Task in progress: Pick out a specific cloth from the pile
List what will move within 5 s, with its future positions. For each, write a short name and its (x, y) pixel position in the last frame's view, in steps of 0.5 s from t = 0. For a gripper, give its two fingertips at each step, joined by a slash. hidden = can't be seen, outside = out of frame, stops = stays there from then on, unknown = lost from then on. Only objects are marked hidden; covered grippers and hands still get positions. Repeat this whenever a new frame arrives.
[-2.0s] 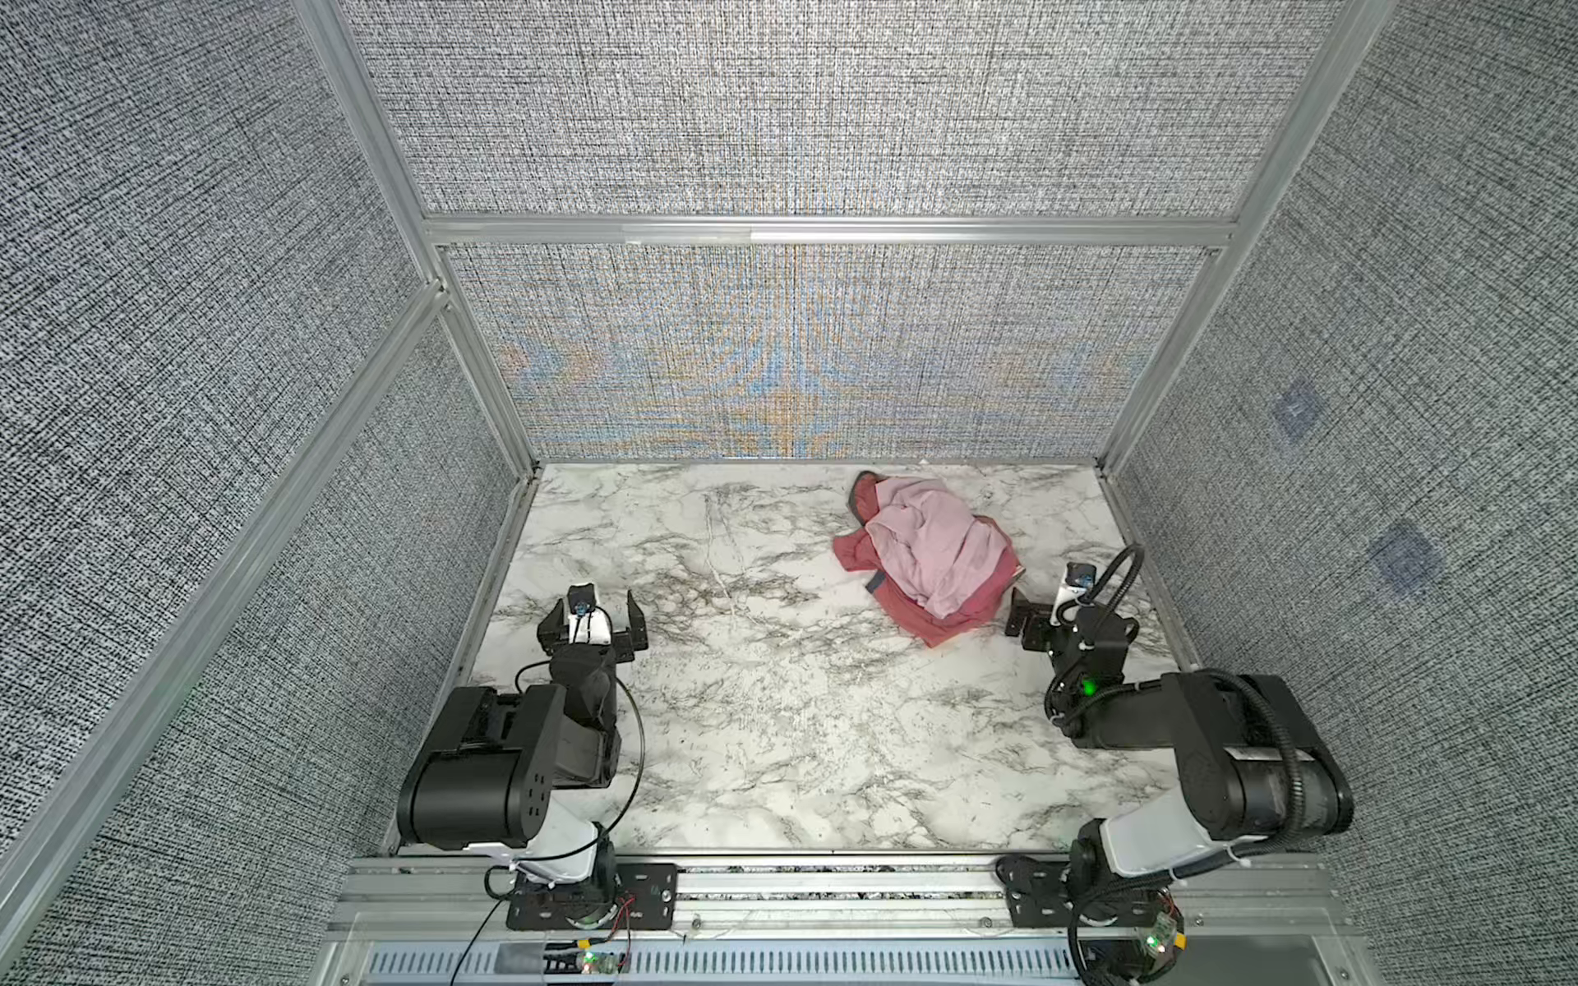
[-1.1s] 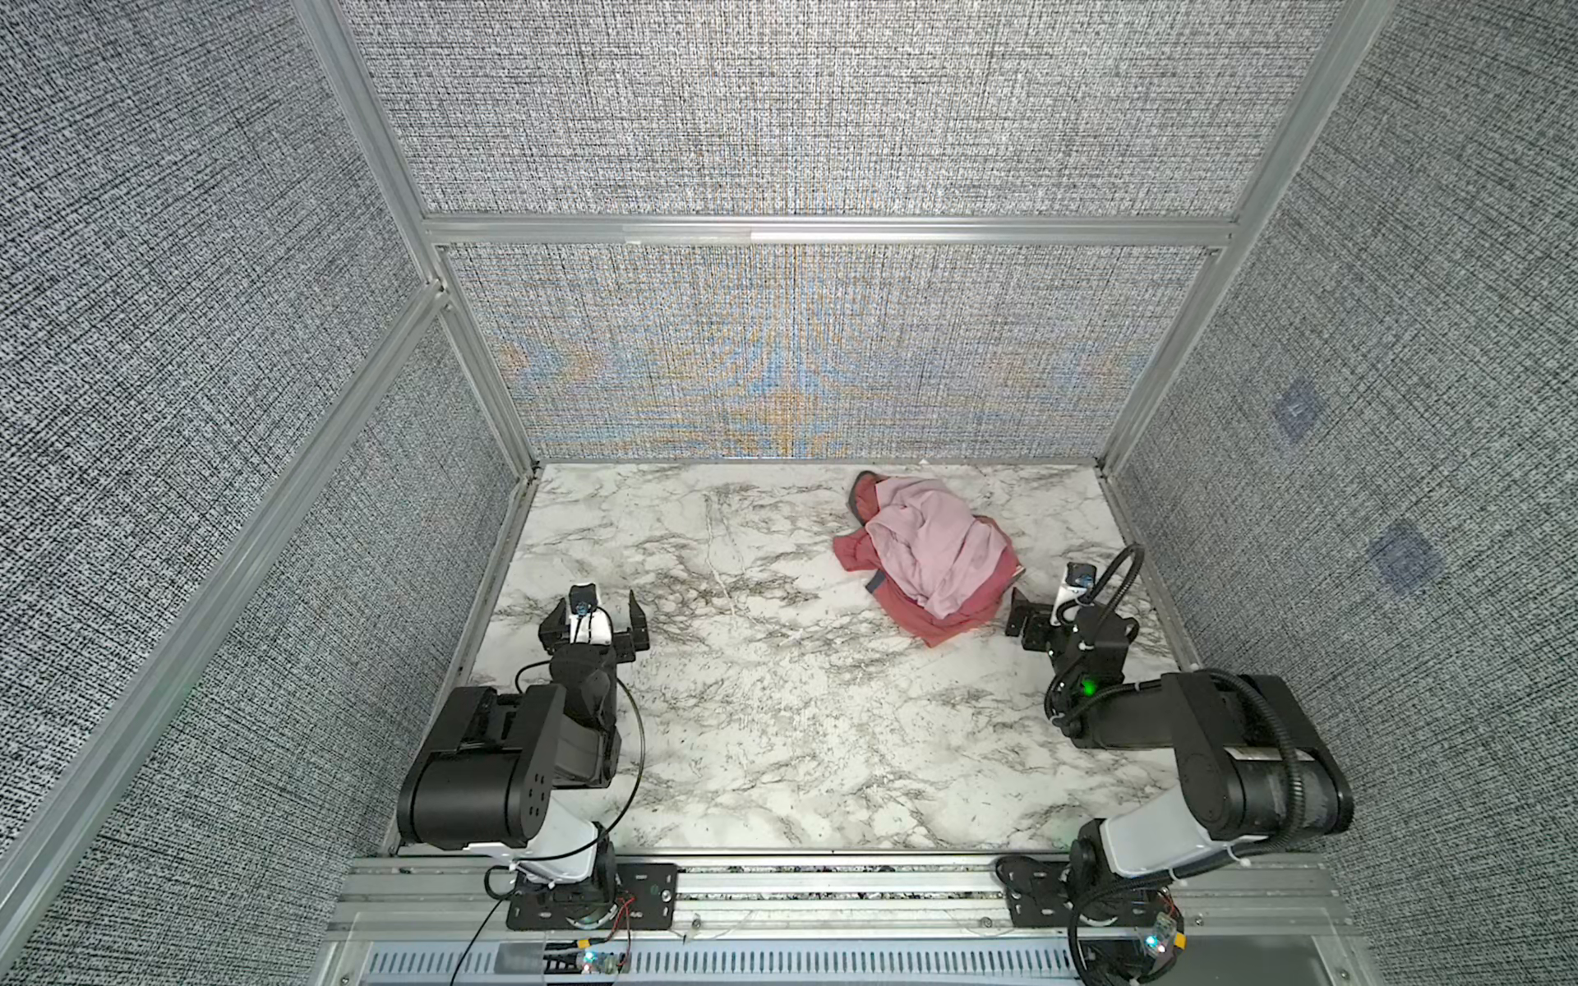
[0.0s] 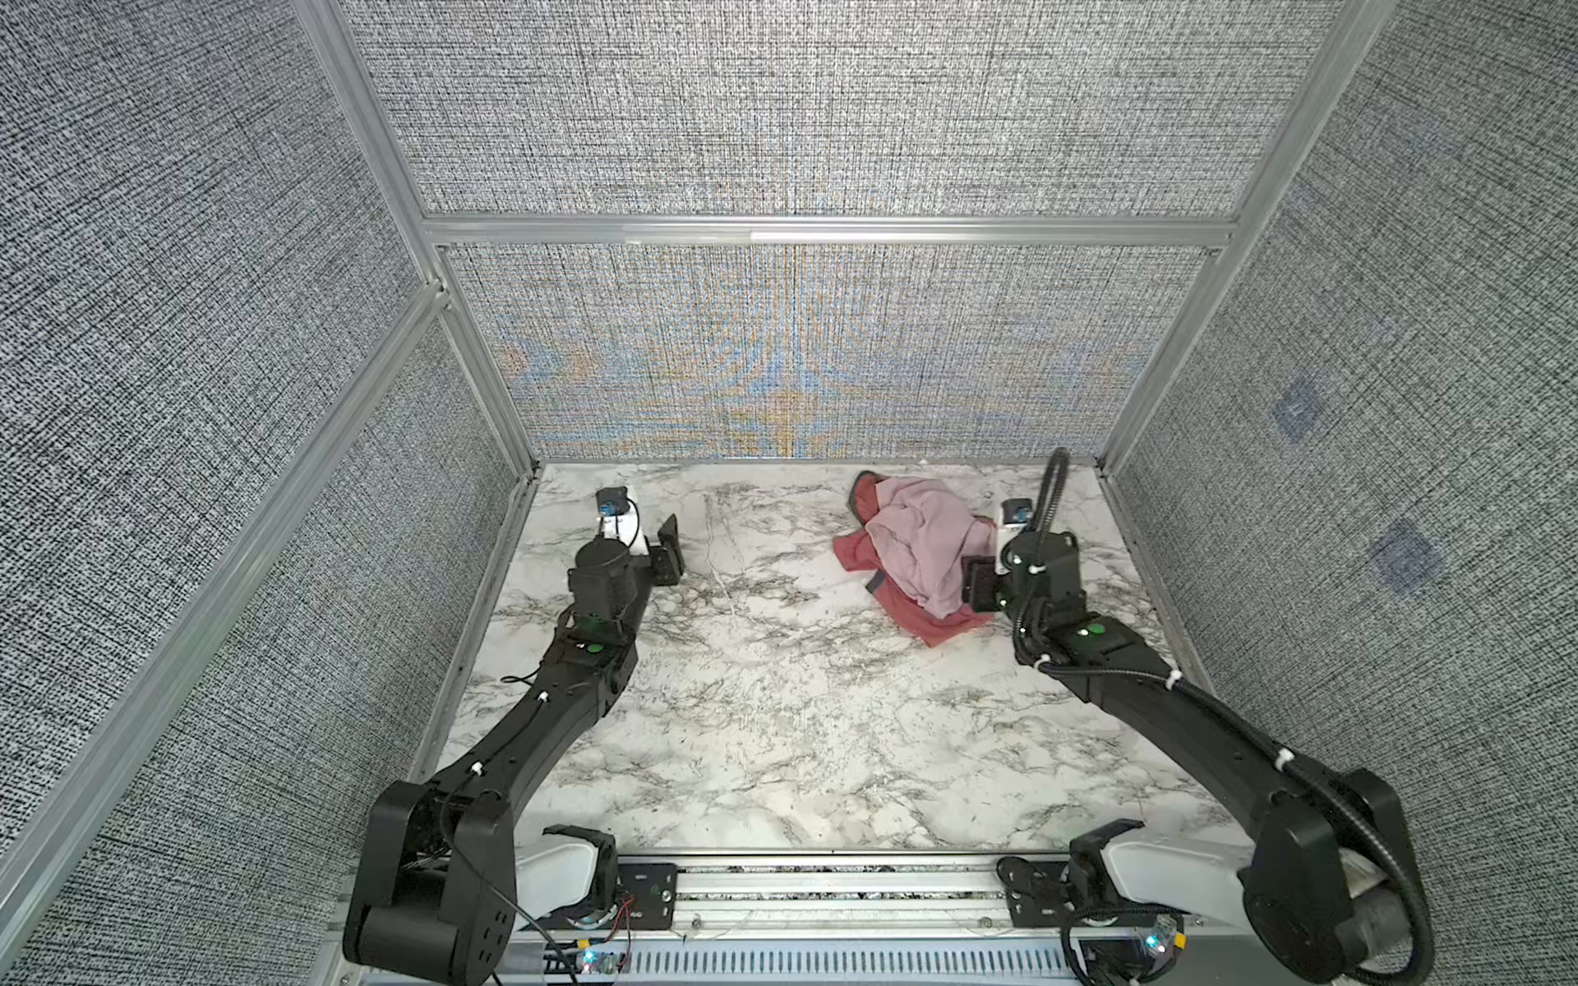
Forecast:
red shirt with grey trim: (922, 564) (922, 564) (922, 564) (924, 561) (933, 558) (968, 557) (966, 533) (912, 542) (862, 534) (807, 545) (735, 602)
robot's left gripper: (632, 521)/(672, 518) (654, 554)/(692, 549) (655, 557)/(693, 552) (654, 556)/(692, 552) (645, 552)/(684, 547) (639, 552)/(679, 548) (634, 547)/(675, 543) (620, 532)/(662, 527) (582, 526)/(629, 516) (558, 543)/(606, 530) (511, 576)/(563, 558)
robot's right gripper: (965, 558)/(1009, 556) (921, 621)/(948, 618) (917, 635)/(942, 633) (931, 628)/(932, 628) (958, 556)/(958, 556) (1012, 479)/(1012, 479) (1009, 406)/(1009, 406) (961, 360)/(961, 360) (878, 345)/(878, 344) (795, 375)/(795, 375) (626, 485)/(626, 485)

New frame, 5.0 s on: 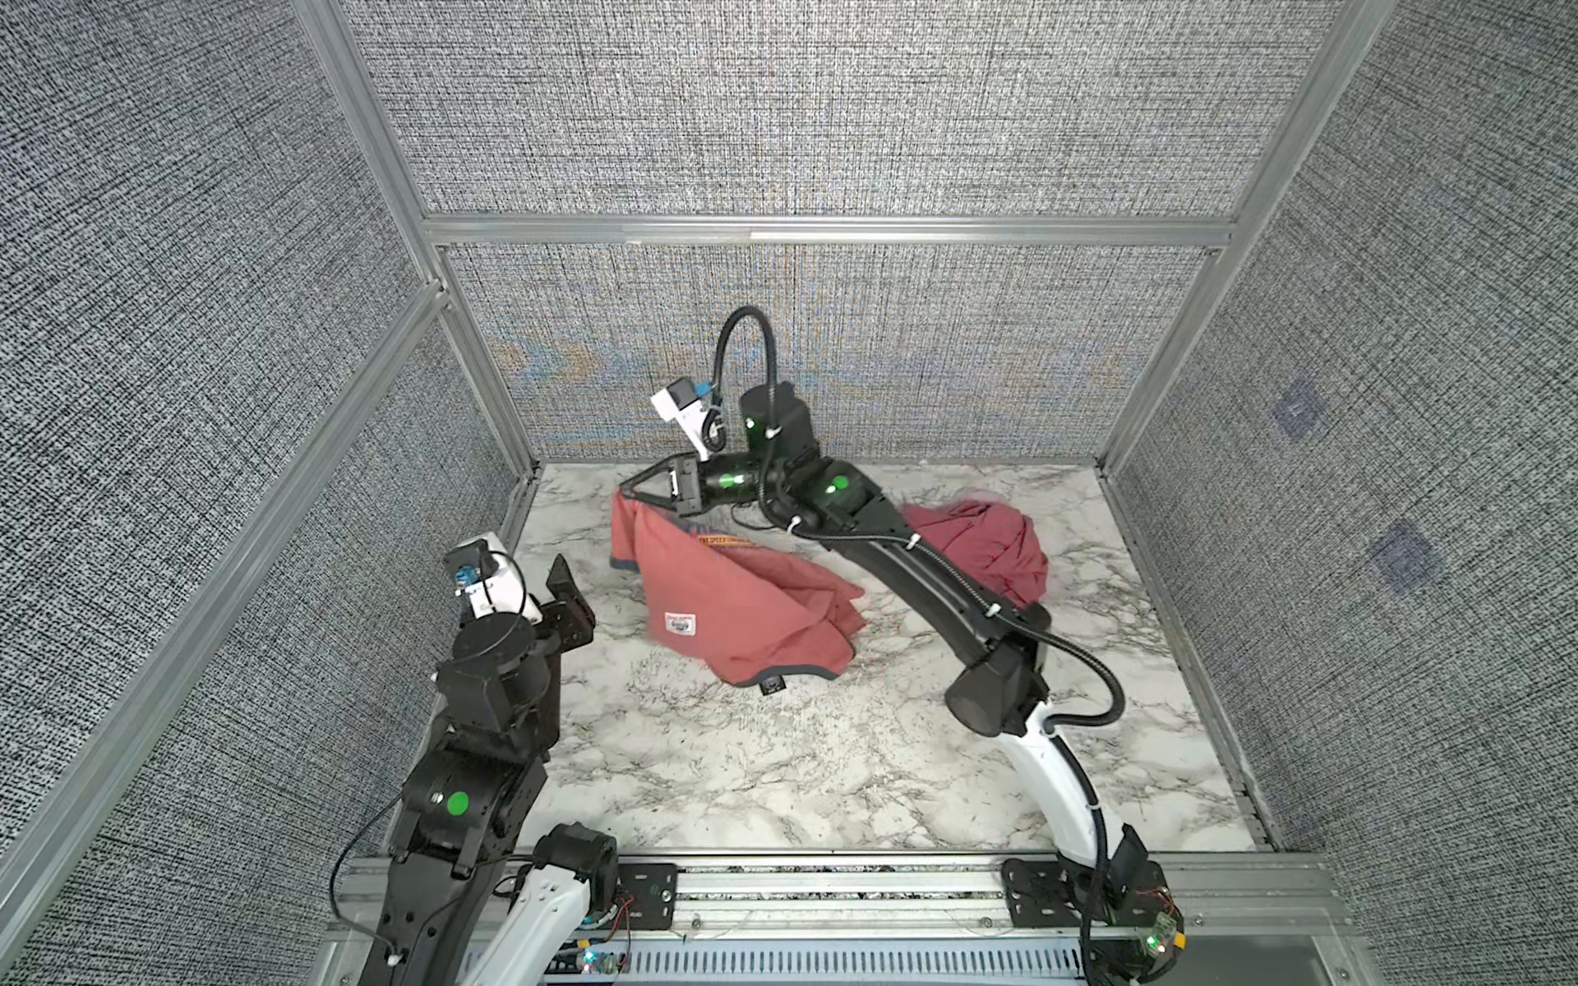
red shirt with grey trim: (735, 601) (703, 656) (703, 656) (703, 656) (703, 656) (703, 656) (703, 656) (705, 655) (714, 652) stops
robot's left gripper: (511, 576)/(563, 558) (510, 578)/(562, 560) (639, 560)/(676, 555) (770, 592)/(799, 597) (799, 613)/(825, 619) (796, 603)/(822, 609) (802, 607)/(814, 610) (806, 606)/(815, 608) (806, 571)/(808, 571) (780, 565)/(782, 566) (737, 555)/(739, 555)
robot's right gripper: (626, 485)/(626, 485) (592, 563)/(607, 560) (770, 527)/(790, 523) (926, 540)/(949, 544) (941, 549)/(965, 554) stops

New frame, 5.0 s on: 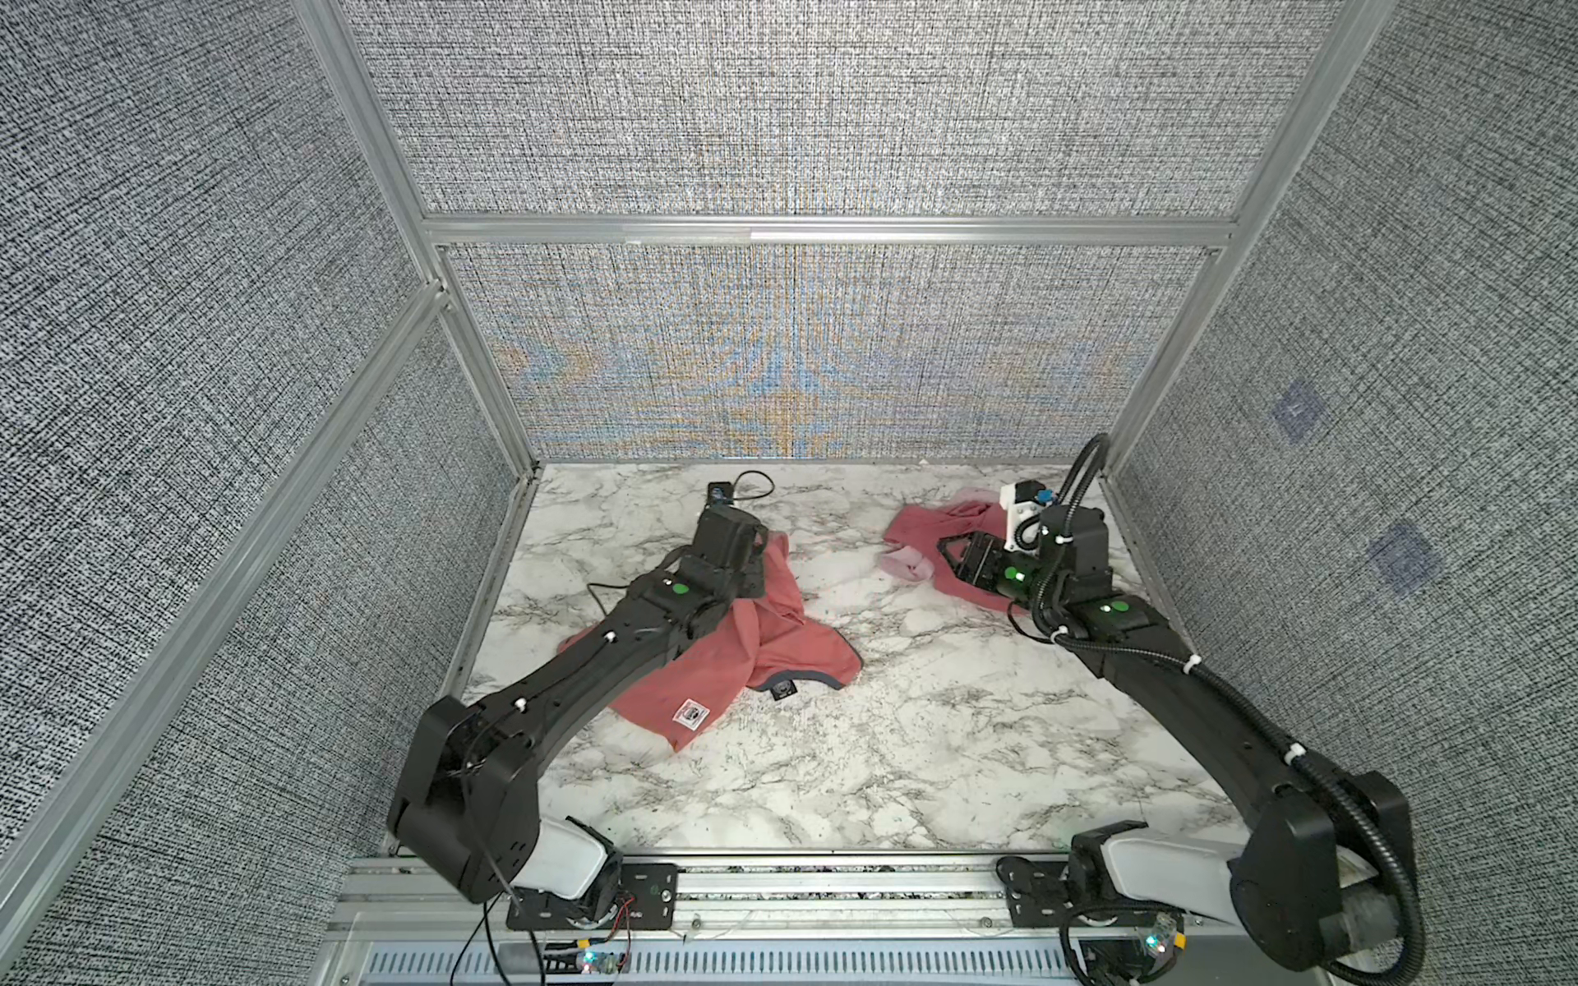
robot's left gripper: (737, 555)/(739, 555) (613, 596)/(615, 595) (588, 669)/(589, 668) (574, 640)/(600, 623) (734, 569)/(759, 569) (820, 606)/(842, 612) (821, 623)/(842, 631) (826, 624)/(828, 625) (843, 531)/(845, 531) (749, 508)/(751, 508) (667, 604)/(670, 604)

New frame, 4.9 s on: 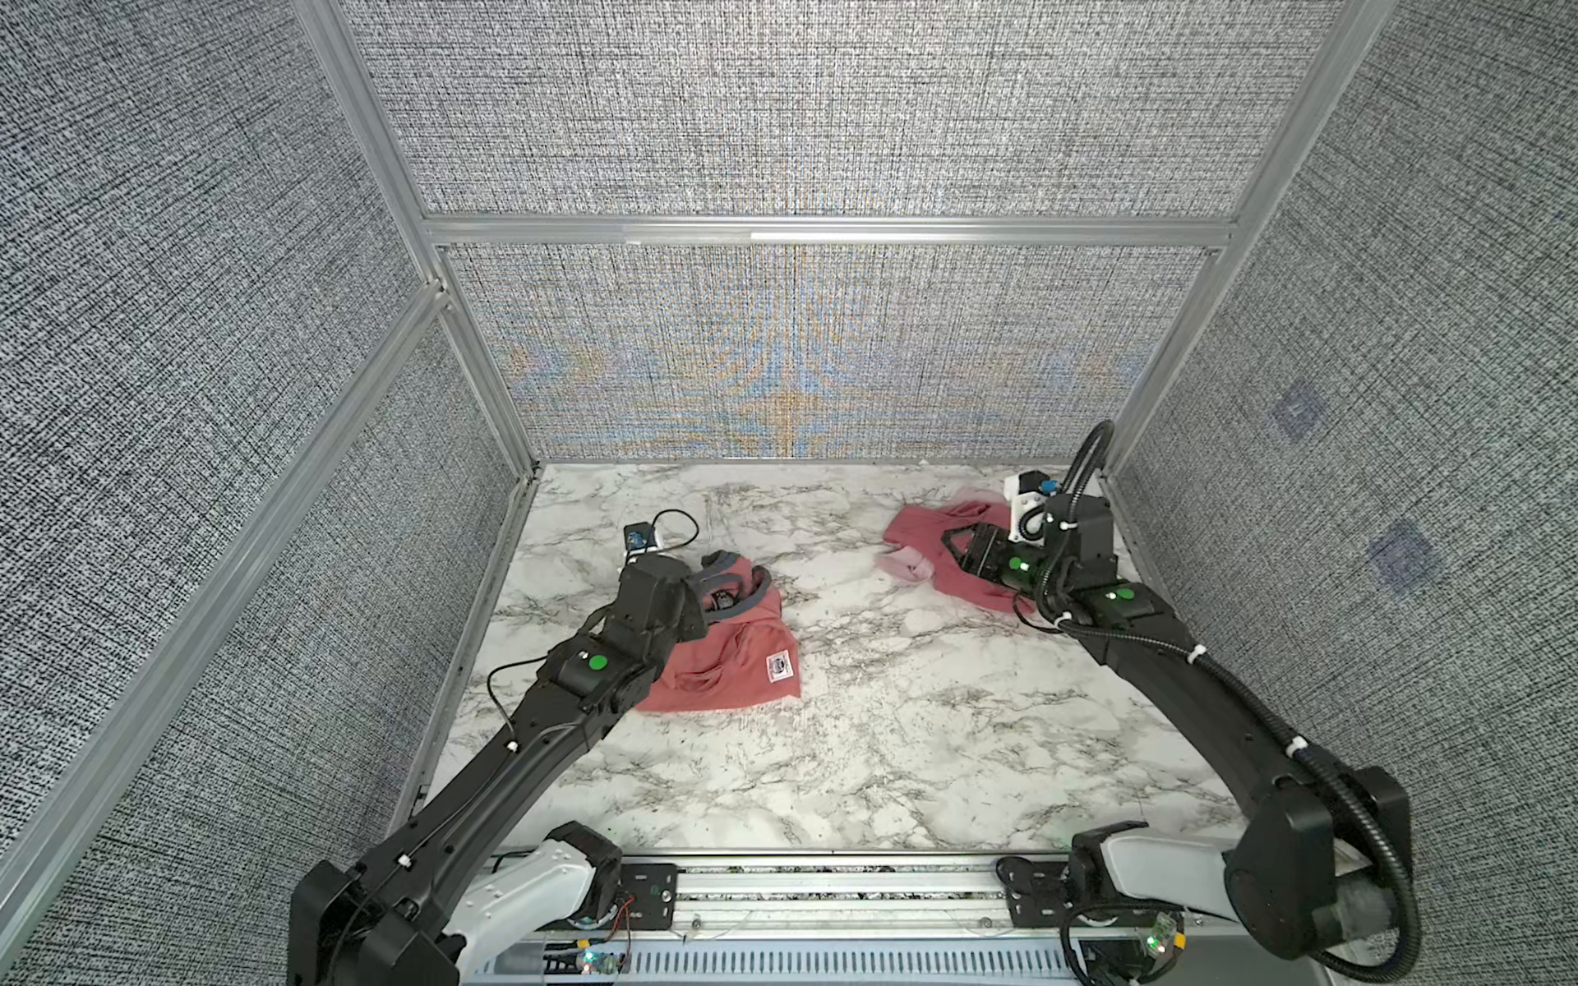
red shirt with grey trim: (715, 641) (715, 643) (713, 648) (713, 648) (713, 648) (713, 648) (713, 648) (702, 645) (663, 640) (652, 634) (619, 625)
robot's left gripper: (676, 591)/(678, 590) (639, 679)/(641, 678) (648, 718)/(650, 717) (641, 725)/(664, 712) (671, 659)/(695, 649) (775, 675)/(801, 676) (784, 672)/(789, 673) (749, 616)/(751, 616) (642, 615)/(644, 614) (643, 623)/(645, 622) (577, 621)/(579, 620)

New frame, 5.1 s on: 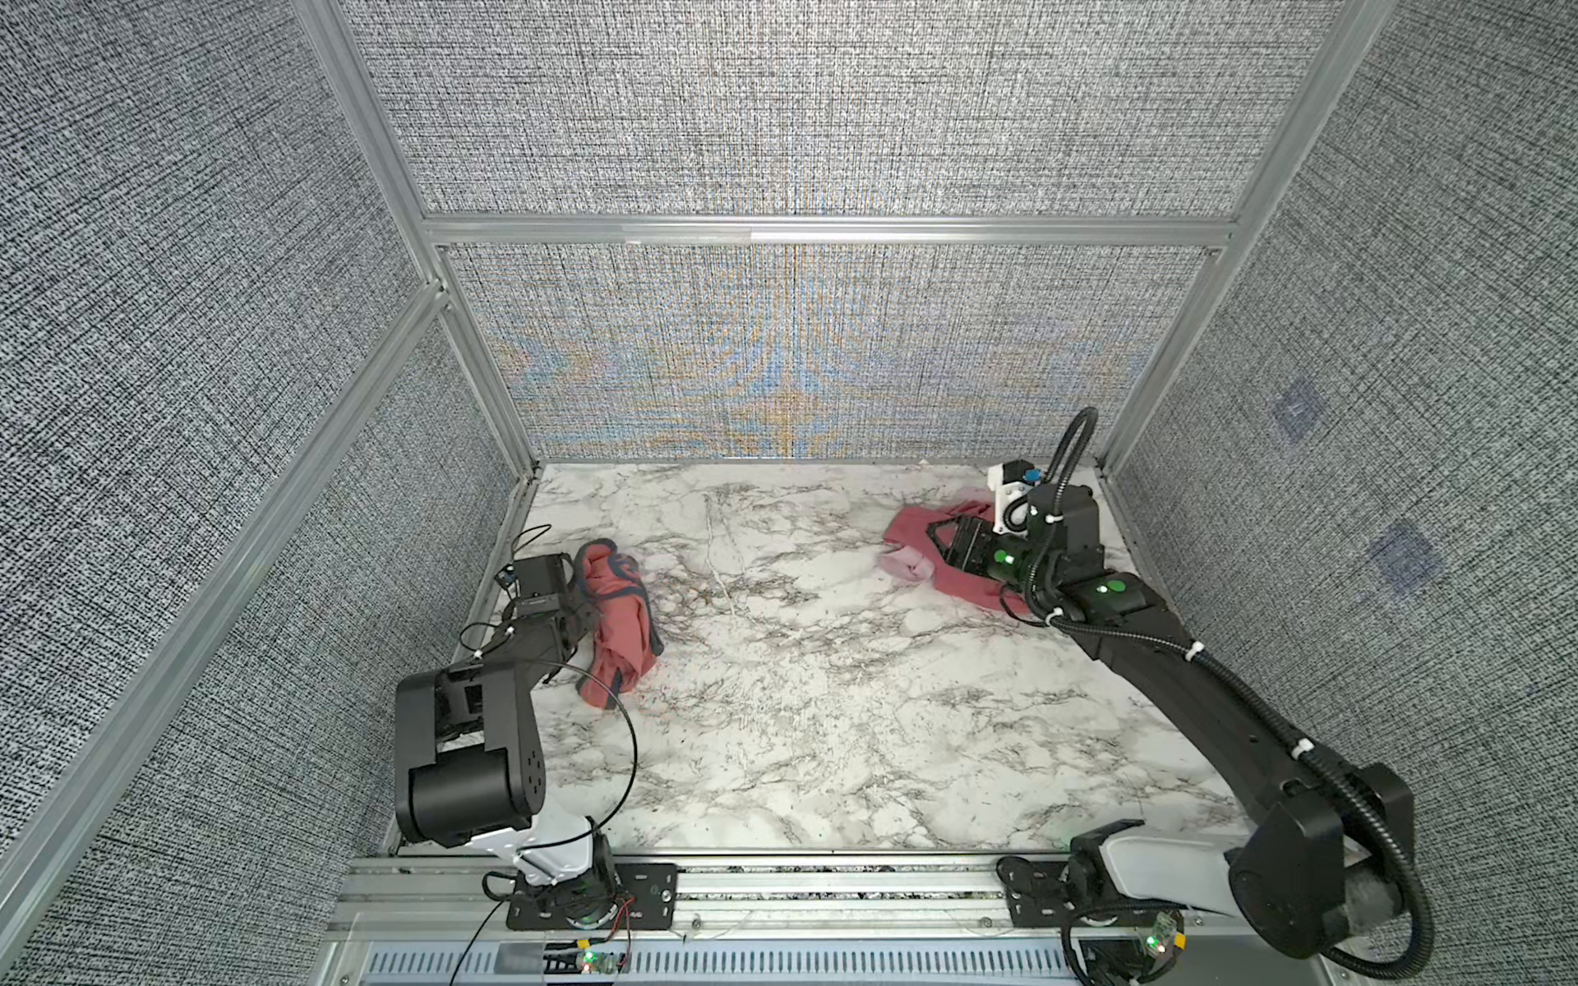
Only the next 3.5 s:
robot's left gripper: (569, 622)/(570, 620) (556, 631)/(569, 618) (535, 625)/(551, 609) (534, 602)/(560, 586) (554, 611)/(590, 600) (571, 607)/(611, 603) (585, 599)/(631, 599) (580, 592)/(642, 594)
robot's right gripper: (929, 528)/(953, 535) (933, 525)/(957, 533) (932, 527)/(956, 534) (987, 546)/(1019, 552) (1043, 599)/(1088, 610) (1046, 610)/(1091, 620) (1036, 590)/(1085, 599) (1024, 590)/(1085, 599)

